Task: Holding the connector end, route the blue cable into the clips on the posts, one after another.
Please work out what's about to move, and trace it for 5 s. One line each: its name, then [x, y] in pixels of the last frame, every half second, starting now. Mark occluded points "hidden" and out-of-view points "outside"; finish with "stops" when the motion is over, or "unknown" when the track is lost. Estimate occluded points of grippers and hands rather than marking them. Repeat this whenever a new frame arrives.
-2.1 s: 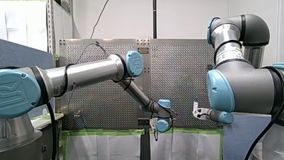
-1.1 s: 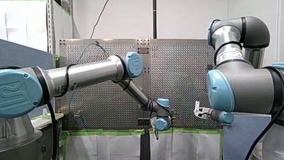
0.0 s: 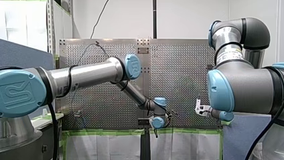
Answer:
robot's left gripper: [169, 115] [166, 116] [165, 113] [167, 115] [166, 116] [174, 114] [173, 121] [179, 115] [177, 116] [176, 116] [176, 114]
robot's right gripper: [198, 109] [200, 106] [204, 104] [204, 106] [203, 108] stops

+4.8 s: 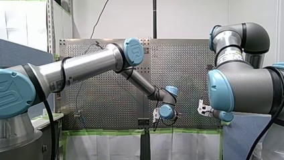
robot's left gripper: [175, 116] [173, 107] [164, 101] [158, 96] [153, 91] [145, 84] [139, 79] [135, 76] [129, 74] [124, 71] [123, 65]
robot's right gripper: [204, 109] [204, 109] [204, 109] [203, 109] [203, 109] [202, 109] [204, 109] [204, 102] [205, 99] [203, 88] [201, 82]

